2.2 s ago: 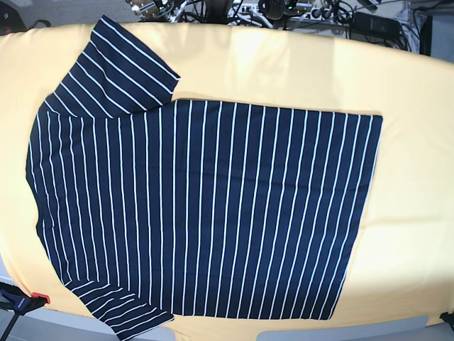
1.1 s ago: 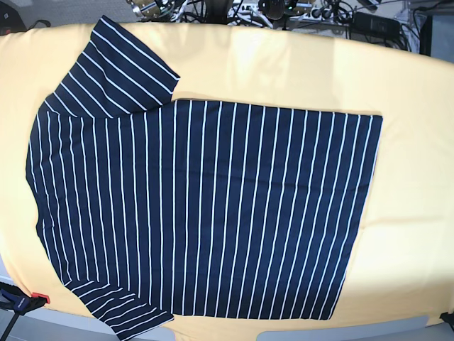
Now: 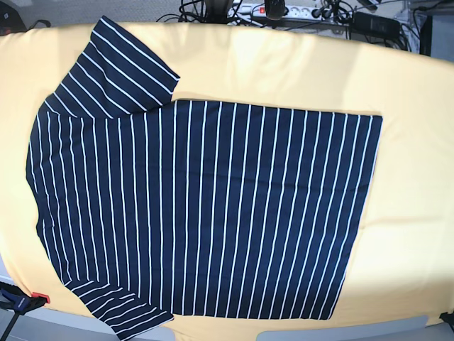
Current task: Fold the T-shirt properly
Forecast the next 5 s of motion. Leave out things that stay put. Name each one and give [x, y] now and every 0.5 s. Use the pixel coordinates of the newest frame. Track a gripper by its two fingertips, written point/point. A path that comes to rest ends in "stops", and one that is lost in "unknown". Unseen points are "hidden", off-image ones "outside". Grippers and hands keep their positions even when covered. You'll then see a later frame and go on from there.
robot's left gripper: outside outside [348, 19]/[348, 19] [361, 61]/[361, 61] [381, 104]/[381, 103] [371, 121]/[367, 98] [365, 135]/[363, 113] [362, 136]/[362, 134] stops
robot's right gripper: outside outside outside [57, 62]/[56, 62] [74, 81]/[73, 82] [78, 79]/[77, 80] [78, 79]/[77, 80] [85, 76]/[69, 84] [86, 91]/[70, 100] [70, 104]/[56, 113] [67, 106]/[66, 107]

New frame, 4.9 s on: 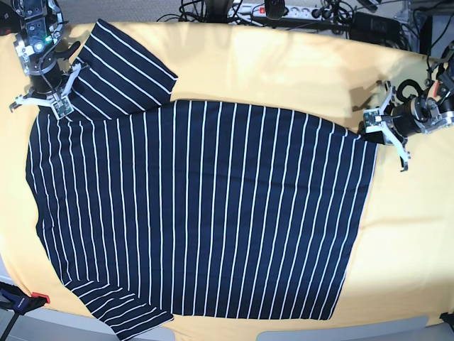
navy T-shirt with white stripes: [191, 198] [190, 198] [189, 196] [192, 183] [188, 169] [186, 175] [184, 193] [184, 199] [183, 201] stops
robot's left gripper: [362, 136]/[361, 134] [365, 138]/[365, 136] [364, 140]/[363, 138] [368, 111]/[368, 109] [370, 87]/[371, 85] [372, 141]/[372, 138] [363, 150]/[363, 148] [367, 163]/[366, 161] [355, 166]/[354, 164] [358, 172]/[353, 148] [367, 154]/[364, 130]
robot's right gripper: [69, 106]/[67, 106] [54, 112]/[53, 113] [42, 104]/[41, 105] [51, 82]/[49, 83] [22, 70]/[21, 71] [37, 105]/[35, 107] [31, 137]/[30, 138] [42, 167]/[40, 168] [47, 179]/[46, 180] [48, 177]/[27, 185] [96, 130]/[79, 149]

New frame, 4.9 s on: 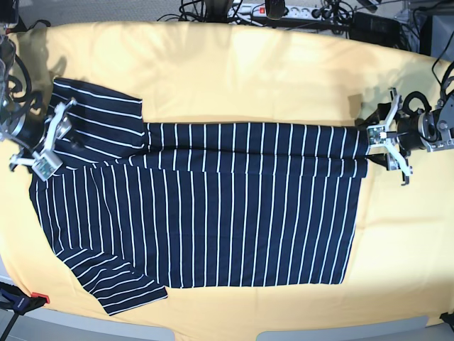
robot's left gripper: [364, 154]/[361, 130] [366, 157]/[363, 132] [366, 162]/[362, 138] [366, 162]/[362, 138] [366, 162]/[362, 137] [365, 162]/[361, 137] [365, 162]/[361, 137] [366, 163]/[362, 138] [365, 173]/[363, 147] [366, 148]/[366, 123] [367, 148]/[367, 123]
robot's right gripper: [87, 147]/[70, 165] [101, 86]/[85, 106] [101, 85]/[83, 101] [90, 100]/[88, 102] [82, 160]/[81, 162] [104, 199]/[103, 200] [118, 232]/[117, 234] [129, 240]/[110, 259] [106, 200]/[93, 223] [77, 124]/[67, 147] [54, 126]/[41, 147]

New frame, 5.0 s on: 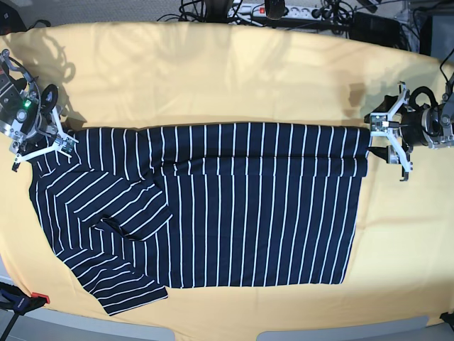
navy T-shirt with white stripes: [188, 208] [188, 208] [187, 208] [187, 208] [187, 208] [187, 208] [187, 208] [187, 208] [186, 208] [186, 209] [185, 198]
robot's left gripper: [367, 148]/[367, 123] [367, 148]/[367, 123] [367, 145]/[367, 126] [367, 146]/[368, 121] [362, 142]/[363, 118] [357, 153]/[357, 130] [357, 165]/[355, 142] [351, 152]/[351, 128] [353, 152]/[352, 132] [356, 154]/[356, 152] [372, 138]/[372, 136]
robot's right gripper: [54, 126]/[41, 147] [37, 122]/[24, 141] [22, 136]/[20, 138] [21, 136]/[19, 138] [20, 136]/[19, 139] [20, 136]/[19, 139] [20, 136]/[18, 138] [20, 136]/[18, 138] [20, 136]/[18, 138] [20, 137]/[19, 139] [10, 131]/[8, 134]

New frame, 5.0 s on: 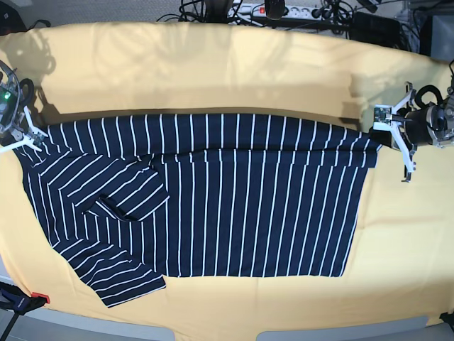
navy T-shirt with white stripes: [185, 198] [188, 175] [184, 152] [184, 144] [184, 139] stops
robot's left gripper: [372, 138]/[372, 136] [382, 110]/[383, 108] [375, 86]/[375, 84] [370, 73]/[371, 71] [370, 83]/[375, 61] [385, 142]/[382, 116] [407, 202]/[395, 199] [344, 222]/[332, 221] [336, 224]/[323, 222] [353, 222]/[338, 222] [336, 212]/[324, 211]
robot's right gripper: [10, 131]/[8, 134] [6, 108]/[5, 112] outside outside [2, 50]/outside outside [15, 138]/[3, 161] [24, 143]/[12, 165] [24, 143]/[12, 165] [27, 143]/[15, 165] [34, 142]/[22, 164]

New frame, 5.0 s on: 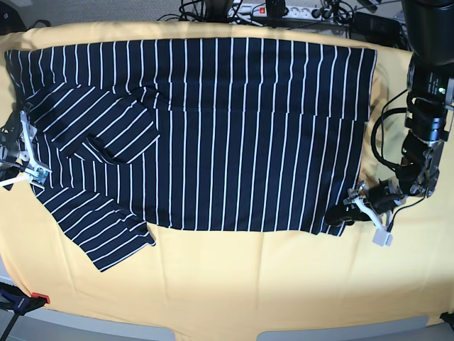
navy T-shirt with white stripes: [184, 139] [184, 139] [184, 139] [186, 140] [191, 142] [193, 143] [194, 143] [194, 143] [194, 143] [196, 147] [201, 158]
robot's left gripper: [336, 212]/[324, 211] [334, 212]/[325, 211] [320, 222]/[310, 219] [329, 224]/[328, 224] [346, 223]/[345, 223] [348, 222]/[347, 222] [347, 221]/[347, 221] [347, 221]/[347, 221] [347, 221]/[347, 221] [348, 224]/[347, 224] [354, 236]/[353, 236]
robot's right gripper: [34, 142]/[22, 164] [34, 142]/[22, 164] [34, 142]/[22, 164] [39, 143]/[27, 165] [65, 181]/[46, 200] [60, 235]/[41, 234] [59, 213]/[42, 206] [63, 213]/[46, 206] [67, 212]/[65, 211] [58, 220]/[56, 220] [49, 242]/[47, 242]

